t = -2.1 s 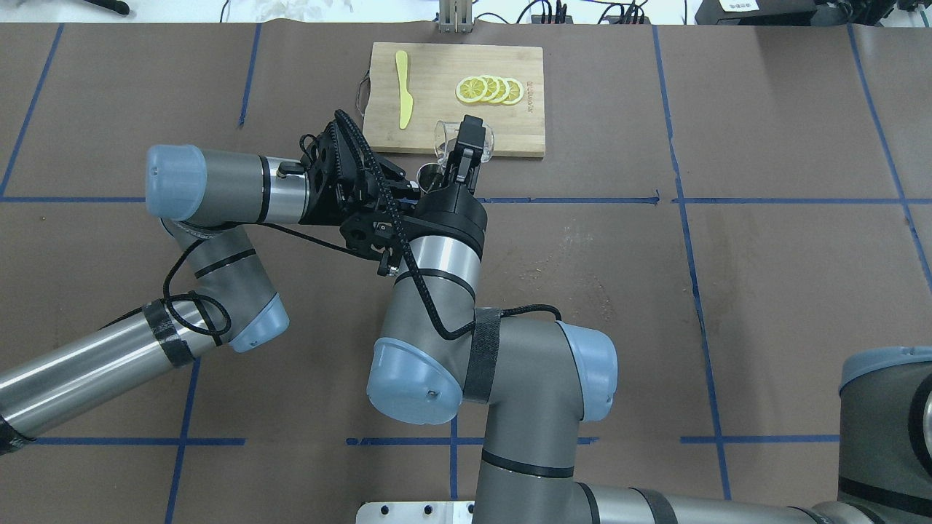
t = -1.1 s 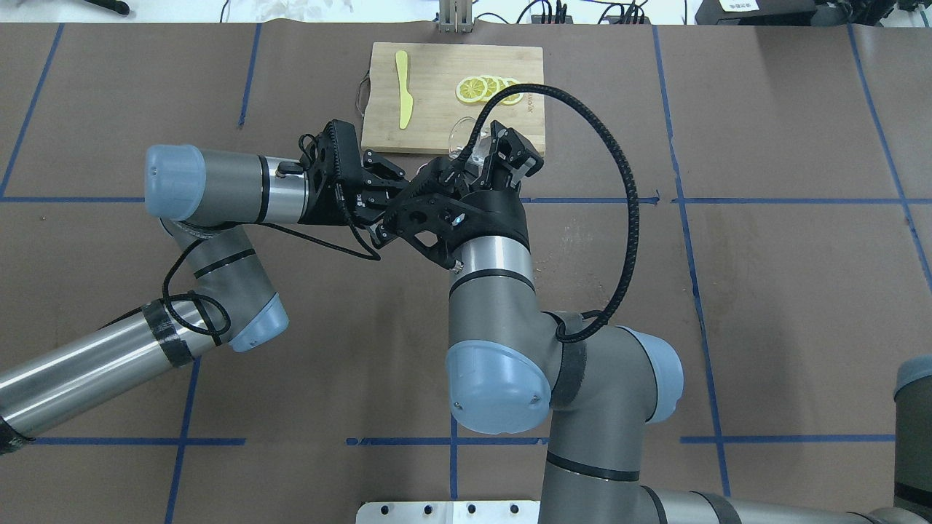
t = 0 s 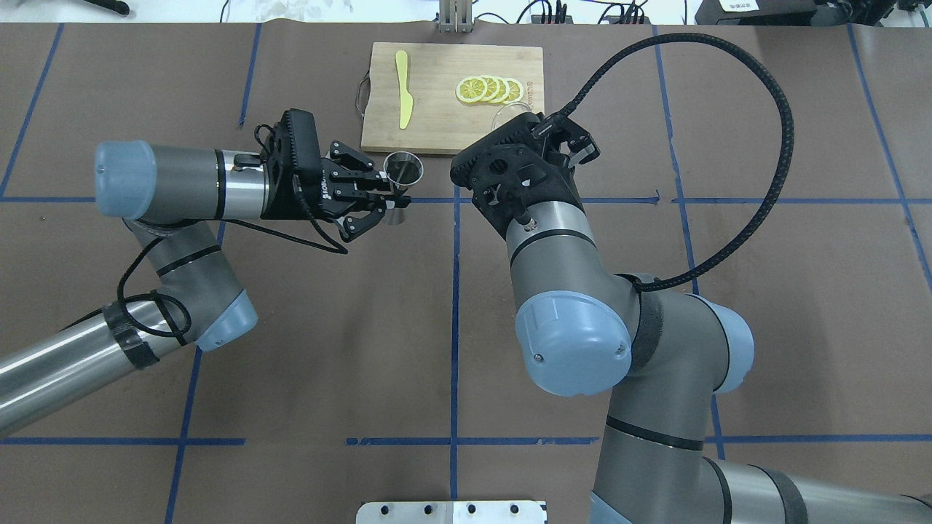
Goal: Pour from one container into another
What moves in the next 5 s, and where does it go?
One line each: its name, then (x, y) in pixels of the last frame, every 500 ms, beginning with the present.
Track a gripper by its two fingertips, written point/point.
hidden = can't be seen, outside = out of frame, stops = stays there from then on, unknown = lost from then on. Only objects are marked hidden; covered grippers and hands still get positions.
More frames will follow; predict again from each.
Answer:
steel double-cone jigger: (400, 186) (318, 186) (219, 199) (113, 209) (74, 221) (93, 252) (103, 285) (108, 303) (113, 320) (123, 322) (132, 324)
small clear glass beaker: (513, 131) (523, 131) (538, 131) (543, 130) stops
robot's left gripper: (396, 187)/(399, 199) (329, 188)/(332, 201) (240, 198)/(246, 210) (129, 206)/(136, 217) (97, 218)/(104, 227) (119, 252)/(126, 260) (118, 283)/(127, 289) (105, 305)/(116, 309) (123, 314)/(135, 317) (133, 313)/(146, 316) (143, 315)/(156, 319)
robot's right gripper: (509, 139)/(542, 118) (515, 137)/(549, 117) (529, 138)/(564, 119) (532, 136)/(567, 117) stops

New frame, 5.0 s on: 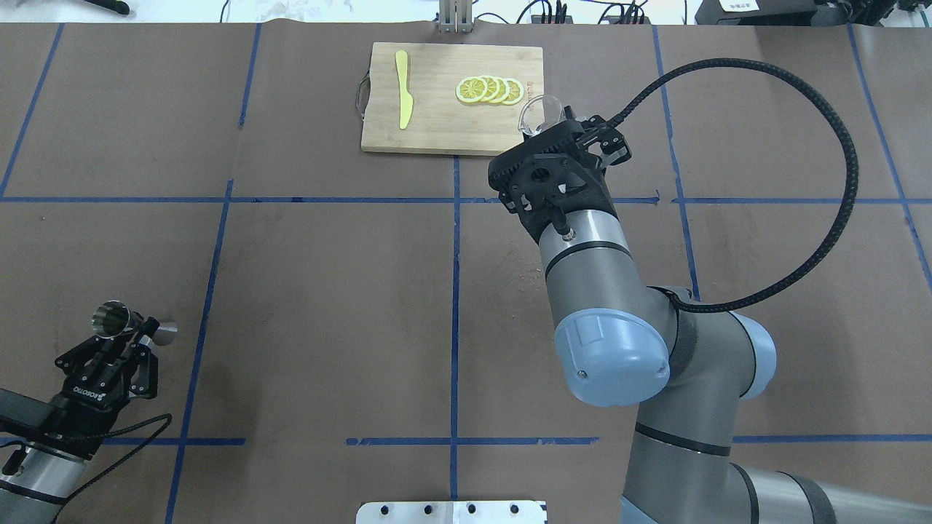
steel double-cone jigger: (133, 325) (140, 318) (142, 311) (145, 311) (145, 313) (146, 313) (149, 310) (152, 303) (156, 300) stops
robot's left gripper: (144, 315)/(156, 319) (154, 308)/(166, 313) (156, 305)/(167, 310) (159, 307)/(170, 312) (156, 309)/(167, 313) (160, 310)/(171, 314) (163, 307)/(174, 311) (165, 297)/(176, 302) (170, 295)/(180, 301) stops

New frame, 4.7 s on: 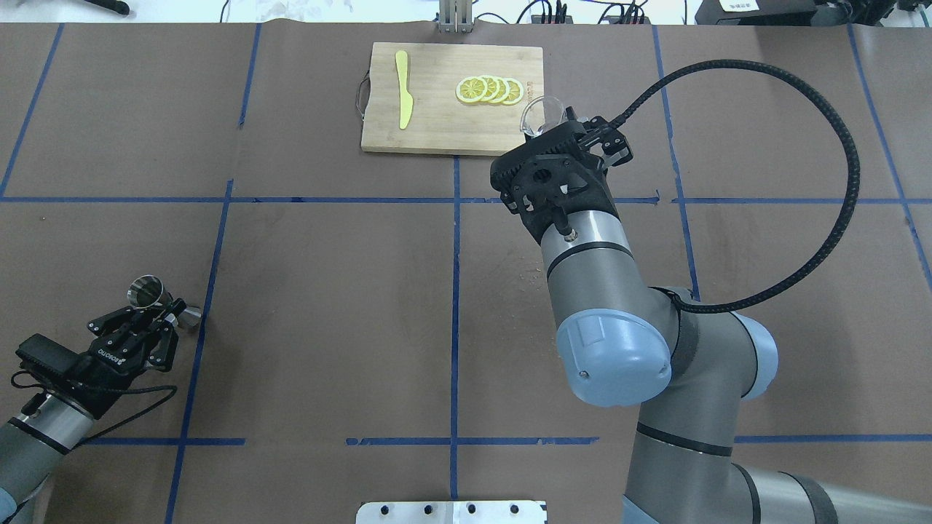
robot's left gripper: (175, 297)/(186, 302) (175, 297)/(185, 302) (175, 298)/(185, 303) (175, 299)/(185, 304) (176, 299)/(187, 304) (176, 299)/(189, 306) (173, 299)/(190, 307) (160, 296)/(196, 313) (149, 292)/(194, 314) (146, 284)/(191, 307) (133, 275)/(179, 300)

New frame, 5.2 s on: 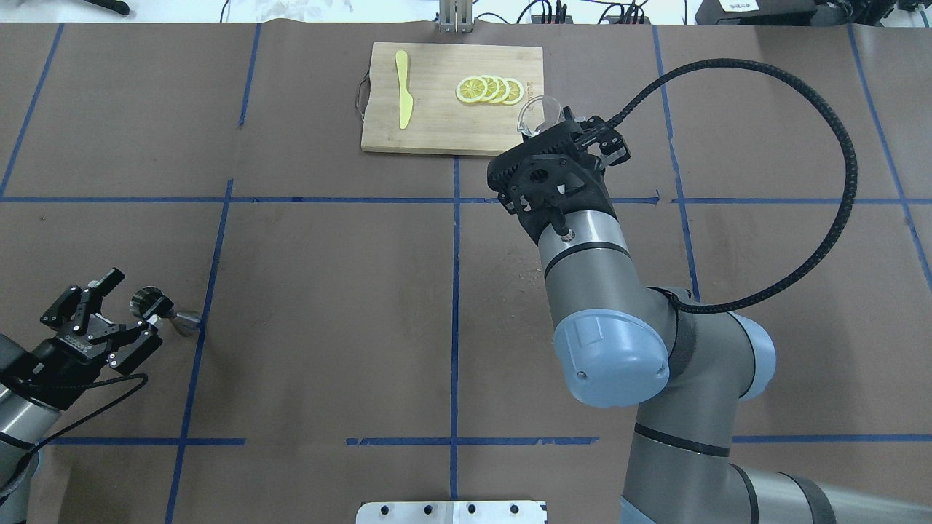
small clear glass beaker: (542, 124) (542, 124) (542, 124) (543, 124) (543, 125) (544, 126) (544, 126) (545, 127) (548, 129) (567, 141) (607, 162)
robot's left gripper: (125, 272)/(171, 298) (90, 247)/(132, 283) (64, 199)/(108, 240) (33, 156)/(78, 197) outside/(9, 146) outside outside outside outside outside outside
robot's right gripper: (530, 131)/(566, 112) (531, 131)/(567, 112) (531, 132)/(567, 113) (532, 132)/(568, 113) (533, 132)/(568, 114) (533, 132)/(569, 114) (534, 133)/(569, 114) (534, 133)/(569, 115) (533, 134)/(569, 115) (544, 142)/(580, 124) (587, 163)/(623, 147)

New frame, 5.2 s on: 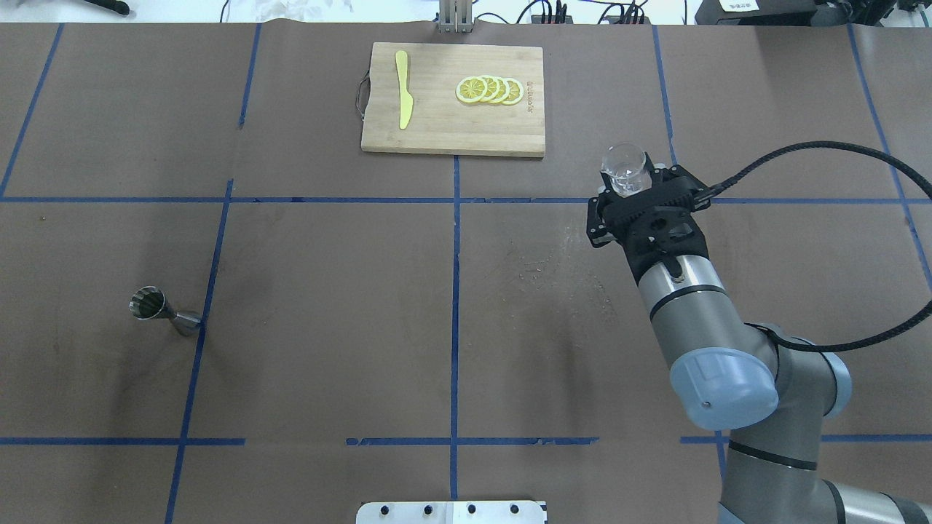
small clear glass beaker: (626, 170) (673, 200) (692, 225) (706, 248) (719, 270) (719, 276) (719, 279) stops
robot's right gripper: (606, 170)/(641, 156) (654, 196)/(689, 187) (673, 234)/(703, 229) (698, 254)/(727, 249) (697, 265)/(726, 260) (699, 269)/(727, 264) (696, 273)/(725, 268) (693, 277)/(724, 272) (684, 283)/(736, 275) stops

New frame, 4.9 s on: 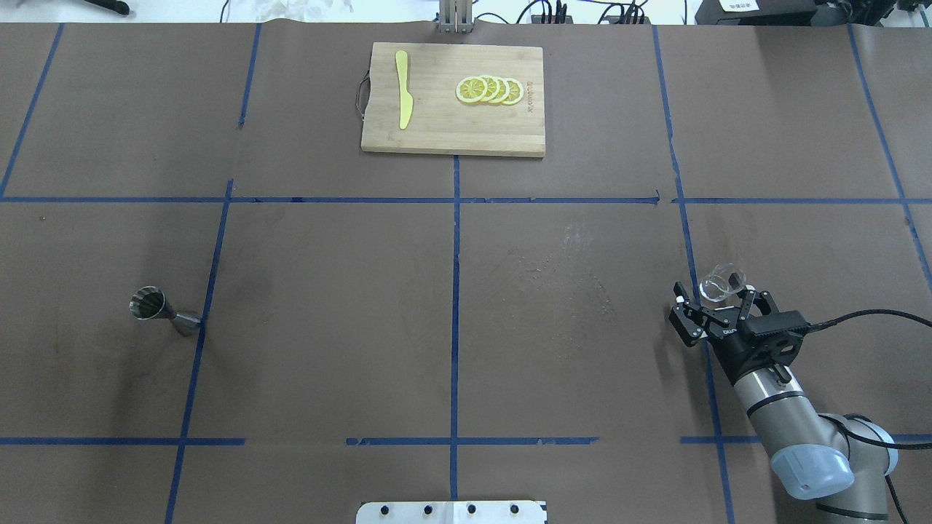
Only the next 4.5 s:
robot's right gripper: (678, 282)/(730, 274) (679, 280)/(730, 274) (682, 279)/(733, 273) (683, 278)/(731, 272) (684, 278)/(737, 270) (683, 267)/(738, 257) (695, 233)/(750, 223) (737, 179)/(792, 169) (818, 153)/(874, 134) outside

